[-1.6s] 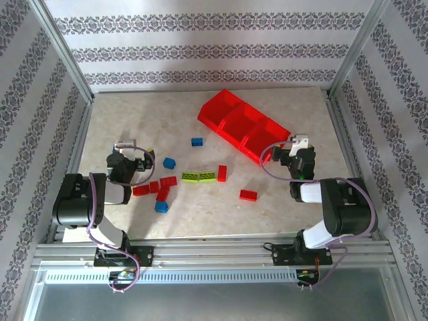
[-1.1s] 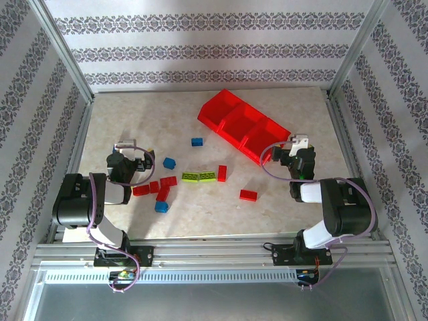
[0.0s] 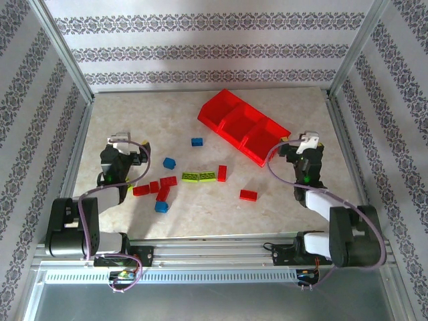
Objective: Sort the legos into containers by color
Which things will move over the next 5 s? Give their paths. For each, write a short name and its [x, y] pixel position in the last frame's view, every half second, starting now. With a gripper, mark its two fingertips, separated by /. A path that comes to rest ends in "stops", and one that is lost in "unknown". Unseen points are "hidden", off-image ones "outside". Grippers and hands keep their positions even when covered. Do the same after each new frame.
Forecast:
red three-compartment bin: [244, 127] [244, 127] [244, 127] [244, 127] [239, 124] [226, 121] [212, 125] [205, 127] [202, 128] stops
blue lego brick: [197, 142] [197, 142] [197, 142] [197, 142] [197, 142] [197, 142] [195, 148] [194, 152] stops
robot's left gripper: [121, 141]/[145, 142] [119, 136]/[141, 133] [122, 134]/[143, 128] [123, 135]/[143, 129] [123, 135]/[143, 129] [122, 134]/[143, 128] [121, 134]/[141, 128] [118, 137]/[139, 130] [116, 142]/[137, 134] [115, 145]/[136, 136] [108, 142]/[130, 133]
robot's right gripper: [286, 138]/[310, 142] [295, 137]/[316, 149] [275, 146]/[292, 157] [270, 143]/[281, 150] [272, 139]/[277, 142] [263, 129]/[267, 130] [249, 124]/[254, 124] [247, 126]/[251, 126] [242, 124]/[246, 125] [241, 124]/[248, 127] [236, 116]/[256, 121]

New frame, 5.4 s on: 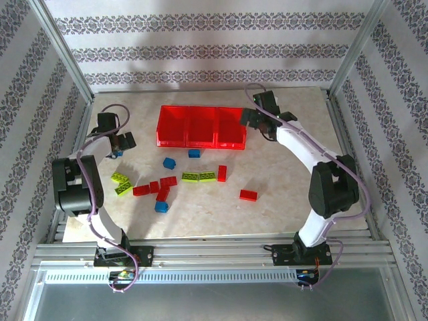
blue lego brick: [117, 152] [117, 152] [117, 152] [121, 154] [142, 146] hidden [172, 130] [174, 130] [176, 130] stops
robot's left gripper: [107, 150]/[128, 143] [107, 154]/[127, 148] [111, 151]/[124, 147] [116, 152]/[122, 150] [140, 142]/[147, 140] [161, 118]/[168, 117] [165, 121]/[173, 121] [163, 123]/[176, 123] [147, 126]/[170, 125] [137, 122]/[162, 120] [136, 122]/[161, 119]
robot's right gripper: [247, 118]/[270, 123] [260, 131]/[283, 138] [265, 129]/[289, 137] [265, 128]/[288, 136] [265, 136]/[288, 145] [265, 145]/[288, 154] [256, 162]/[280, 167] [249, 177]/[271, 179] [250, 194]/[272, 195] [249, 204]/[270, 205] [248, 194]/[267, 195]

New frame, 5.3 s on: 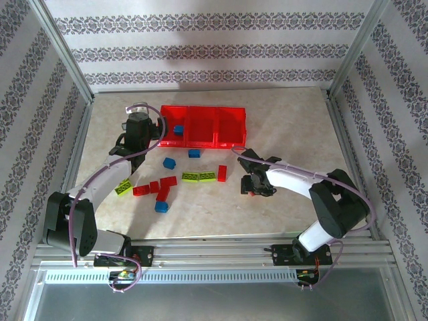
red lego brick: [251, 191] [243, 175] [234, 154] [228, 137] [229, 136] [229, 136] hidden hidden [229, 136] hidden hidden
red lego brick: [222, 173] [222, 173] [222, 173] [222, 173] [222, 173] [222, 173] [222, 173] [222, 173] [224, 174] [228, 169] [232, 156]
robot's left gripper: [136, 123]/[160, 119] [133, 124]/[158, 120] [134, 126]/[158, 122] [134, 130]/[158, 126] [134, 130]/[158, 126] [133, 131]/[157, 126] [133, 131]/[157, 126] [132, 131]/[156, 126] [133, 131]/[157, 126] [133, 135]/[156, 129] [132, 135]/[156, 129]
robot's right gripper: [247, 190]/[263, 191] [248, 186]/[254, 186] [229, 146]/[234, 146] [229, 130]/[235, 131] [226, 126]/[237, 126] [224, 130]/[236, 130] [216, 158]/[230, 160] [219, 168]/[231, 169] [220, 172]/[228, 173] [223, 173]/[228, 174] [228, 154]/[233, 154]

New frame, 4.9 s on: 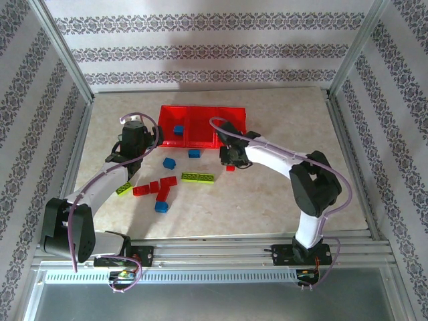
red lego brick: [231, 163] [235, 130] [231, 126] stops
lime green lego brick: hidden hidden hidden hidden [120, 179] [120, 179] [120, 179] [120, 179] [120, 178] [123, 174] [130, 169]
robot's left gripper: [132, 135]/[156, 129] [131, 134]/[155, 128] [130, 134]/[153, 128] [125, 136]/[149, 129] [116, 144]/[139, 135] [104, 164]/[125, 149] [106, 181]/[124, 166] [111, 184]/[125, 173] [113, 185]/[124, 177] [116, 182]/[122, 177] [136, 160]/[141, 156]
robot's right gripper: [227, 160]/[233, 161] [232, 125]/[237, 126] [229, 120]/[235, 120] [227, 122]/[234, 122] [225, 123]/[236, 123] [225, 123]/[240, 123] [228, 143]/[251, 143] [228, 146]/[251, 147] [227, 146]/[250, 148] stops

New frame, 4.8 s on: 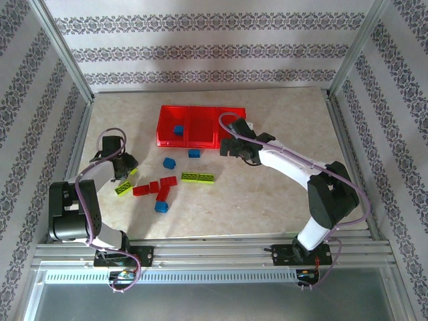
lime green lego brick: [130, 169] hidden hidden hidden [206, 135] [206, 135] [206, 136] [206, 136] [206, 136] [206, 136] hidden
robot's left gripper: [128, 169]/[133, 164] [152, 143]/[157, 140] [185, 122]/[191, 121] [197, 126]/[204, 126] [196, 128]/[205, 128] [189, 127]/[200, 126] [158, 138]/[182, 134] [144, 148]/[167, 140] [139, 150]/[160, 140] [136, 153]/[157, 142] [134, 154]/[155, 143]
robot's right gripper: [227, 148]/[250, 150] [226, 152]/[250, 154] [230, 152]/[253, 155] [231, 151]/[254, 155] [230, 152]/[254, 155] [219, 164]/[241, 161] [209, 181]/[228, 173] [202, 181]/[219, 173] [205, 183]/[220, 175] [206, 175]/[218, 169] [211, 175]/[216, 173]

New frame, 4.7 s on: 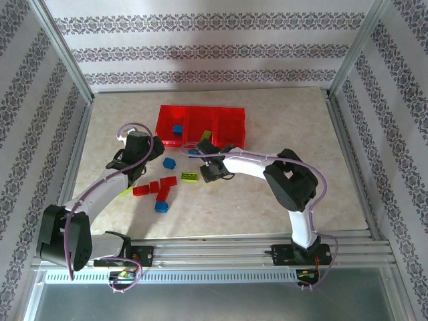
robot's left gripper: [135, 153]/[156, 143] [133, 154]/[154, 143] [133, 155]/[154, 143] [132, 154]/[153, 142] [131, 153]/[151, 142] [128, 154]/[148, 141] [126, 155]/[146, 143] [118, 160]/[137, 146] [111, 162]/[129, 146] [103, 167]/[120, 150] [103, 169]/[119, 152]
robot's right gripper: [209, 176]/[218, 172] [210, 172]/[216, 170] [201, 135]/[207, 134] [197, 126]/[202, 125] [196, 126]/[203, 125] [194, 127]/[204, 125] [191, 130]/[203, 127] [180, 148]/[193, 141] [169, 179]/[183, 165] [155, 194]/[171, 177] [157, 194]/[173, 176]

